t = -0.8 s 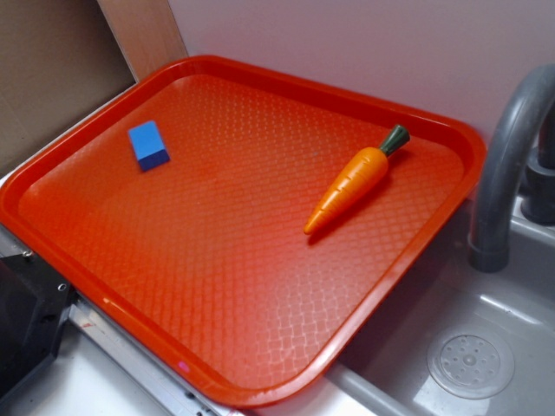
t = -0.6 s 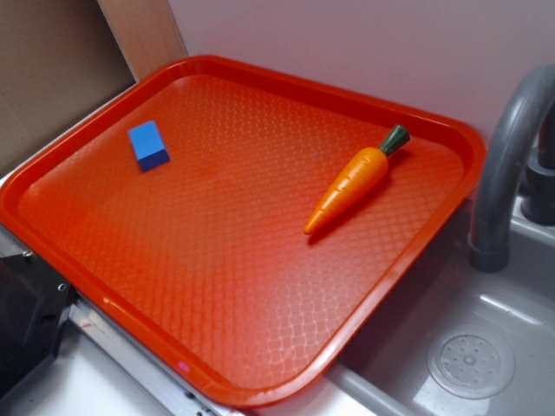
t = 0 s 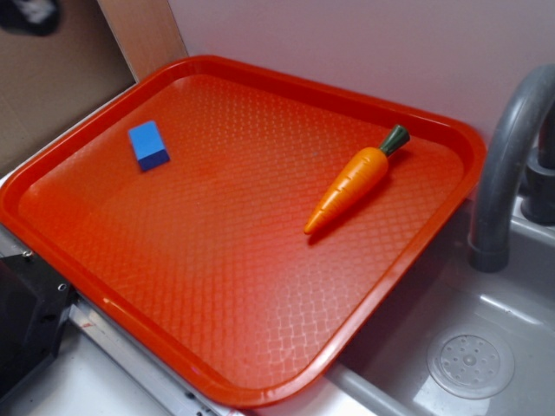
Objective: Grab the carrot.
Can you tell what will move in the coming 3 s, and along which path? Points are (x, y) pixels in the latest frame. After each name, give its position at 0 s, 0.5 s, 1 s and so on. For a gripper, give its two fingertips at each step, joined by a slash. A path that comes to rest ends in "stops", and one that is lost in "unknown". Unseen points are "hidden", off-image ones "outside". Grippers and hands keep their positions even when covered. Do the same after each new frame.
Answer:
orange toy carrot: (356, 179) (356, 179) (356, 179) (356, 179) (356, 179) (318, 163) (199, 36)
robot's right gripper: outside/(39, 20) (173, 64)/(237, 70) (288, 123)/(351, 133) (340, 175)/(401, 191) (351, 177)/(398, 192) (320, 175)/(360, 195) (193, 27)/(231, 41)

